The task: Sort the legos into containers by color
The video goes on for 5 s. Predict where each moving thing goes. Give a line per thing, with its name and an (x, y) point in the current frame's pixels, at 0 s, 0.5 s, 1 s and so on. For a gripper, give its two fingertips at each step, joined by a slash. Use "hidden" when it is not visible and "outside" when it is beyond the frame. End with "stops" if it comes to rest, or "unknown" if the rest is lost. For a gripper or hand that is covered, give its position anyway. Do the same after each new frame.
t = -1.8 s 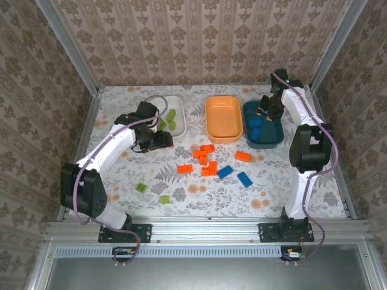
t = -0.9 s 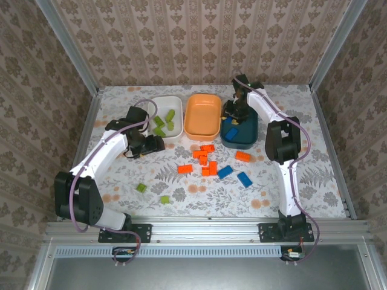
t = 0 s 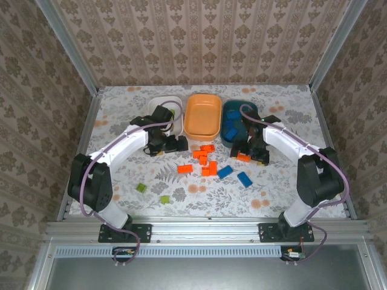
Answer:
long orange lego brick: (242, 156) (242, 156) (242, 157) (241, 150) (225, 142) (210, 134) (201, 129) stops
green lego brick: (141, 188) (141, 188) (141, 188) (141, 188) (141, 188) (141, 188) (141, 188) (141, 188) (140, 186) (139, 181) (147, 141)
robot's left gripper: (163, 153)/(183, 149) (161, 151)/(182, 147) (158, 150)/(178, 146) (160, 149)/(180, 144) (151, 153)/(172, 148) (139, 162)/(159, 154) (134, 186)/(152, 172) (137, 206)/(147, 187) (137, 201)/(142, 190) (139, 183)/(142, 178) (140, 143)/(144, 138)
robot's right gripper: (236, 157)/(257, 163) (232, 154)/(251, 160) (236, 154)/(248, 158) (235, 145)/(247, 150) (211, 113)/(222, 118) (199, 117)/(211, 122) (197, 118)/(211, 123) (214, 141)/(228, 143) (228, 172)/(242, 172) (232, 174)/(248, 174) (237, 180)/(251, 179)

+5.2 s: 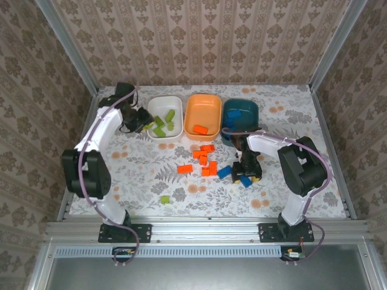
green lego brick: (150, 125) (163, 129) (175, 133) (175, 133) hidden hidden hidden (175, 133) stops
blue lego brick: (244, 179) (245, 180) (245, 180) (238, 159) (239, 127) (243, 125) hidden hidden (243, 126) stops
small orange lego brick: (203, 160) (203, 160) (203, 160) (203, 160) (203, 160) (203, 160) (203, 160) (203, 160) (203, 160) (201, 158) (201, 145)
robot's left gripper: (147, 127)/(151, 124) (154, 123)/(162, 119) (151, 124)/(163, 118) (156, 150)/(169, 145) (178, 161)/(194, 158) (179, 160)/(197, 157) (177, 159)/(195, 156) (155, 159)/(172, 152) (149, 163)/(166, 155) (146, 163)/(162, 154) (146, 163)/(163, 153)
robot's right gripper: (238, 183)/(252, 182) (241, 184)/(250, 184) (241, 183)/(249, 183) (234, 161)/(242, 162) (234, 123)/(241, 125) (239, 123)/(247, 125) (233, 124)/(246, 127) (198, 158)/(217, 158) (195, 159)/(211, 159) (198, 158)/(206, 158) (197, 151)/(204, 151)

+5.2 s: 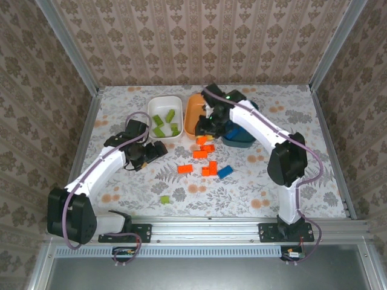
small orange lego brick: (201, 140) (206, 120) (206, 121) (206, 123) stops
green lego brick: (164, 199) (164, 199) (164, 199) (165, 200) (166, 200) (167, 193) (163, 157) (159, 124) (159, 125) (169, 132) (169, 132)
robot's left gripper: (147, 163)/(163, 153) (148, 168)/(166, 159) (149, 180)/(170, 172) (156, 203)/(172, 199) (163, 206)/(174, 203) (167, 203)/(173, 201) (159, 149)/(164, 147) (159, 126)/(163, 124) (158, 128)/(164, 125) (153, 130)/(162, 126) (153, 145)/(164, 142)
robot's right gripper: (199, 136)/(206, 138) (205, 112)/(211, 115) (200, 110)/(210, 115) (209, 115)/(221, 121) (215, 135)/(228, 140) (215, 137)/(227, 142) (216, 141)/(229, 146) (224, 150)/(238, 154) (227, 155)/(241, 159) (225, 156)/(239, 160) (209, 164)/(224, 165)

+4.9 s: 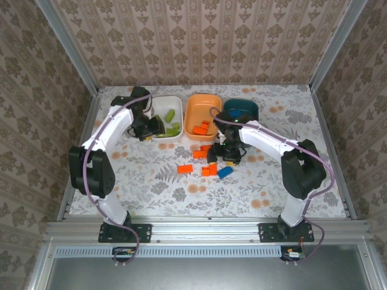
long orange lego brick: (213, 168) (213, 168) (213, 168) (213, 166) (206, 133) (201, 121) (198, 120) stops
robot's left gripper: (152, 138)/(162, 135) (157, 156)/(167, 153) (156, 155)/(166, 153) (155, 155)/(165, 152) (153, 153)/(163, 150) (154, 159)/(164, 157) (153, 159)/(165, 157) (171, 172)/(191, 176) (179, 172)/(199, 172) (169, 173)/(188, 174) (173, 169)/(191, 171)
robot's right gripper: (212, 163)/(226, 165) (208, 164)/(221, 164) (208, 165)/(219, 165) (209, 162)/(216, 161) (203, 128)/(211, 128) (202, 111)/(212, 117) (200, 98)/(211, 107) (210, 115)/(227, 121) (214, 135)/(230, 140) (210, 142)/(227, 146) (210, 144)/(228, 149)

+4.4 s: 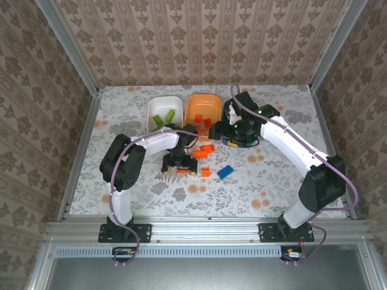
long orange lego brick: (184, 169) (181, 167) (179, 165) (180, 156) (188, 136) (196, 116) (203, 117) (205, 118) hidden hidden hidden
small orange lego brick: (205, 172) (205, 172) (205, 172) (205, 172) (205, 172) (205, 172) (205, 172) (205, 172) (206, 167) (207, 161) (207, 156)
robot's left gripper: (171, 173)/(191, 174) (173, 169)/(192, 171) (173, 169)/(186, 170) (170, 154)/(183, 153) (187, 117)/(199, 115) (194, 115)/(206, 113) (192, 112)/(208, 108) (175, 114)/(195, 111) (144, 138)/(164, 132) stops
robot's right gripper: (211, 138)/(228, 144) (211, 144)/(229, 150) (208, 143)/(225, 148) (214, 145)/(232, 149) (232, 166)/(251, 171) (236, 171)/(256, 174) (232, 170)/(252, 172) (207, 170)/(224, 169) (200, 176)/(213, 175) (203, 176)/(211, 175) (203, 156)/(210, 156)

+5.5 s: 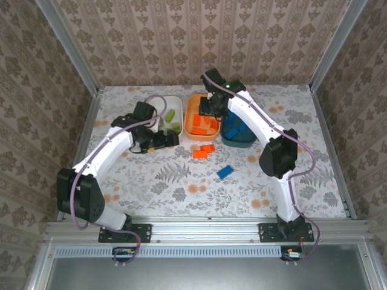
robot's left gripper: (156, 149)/(176, 144) (163, 159)/(184, 156) (164, 159)/(184, 157) (165, 159)/(185, 157) (171, 159)/(192, 158) (189, 157)/(208, 159) (192, 156)/(208, 158) (195, 157)/(204, 158) (187, 159)/(196, 161) (183, 161)/(193, 162) (183, 161)/(194, 162)
robot's right gripper: (203, 113)/(209, 114) (202, 107)/(208, 108) (202, 109)/(211, 111) (200, 108)/(212, 111) (212, 118)/(228, 120) (232, 153)/(248, 157) (235, 165)/(251, 169) (226, 174)/(245, 175) (215, 175)/(234, 173) (218, 175)/(231, 173) (220, 160)/(233, 158)

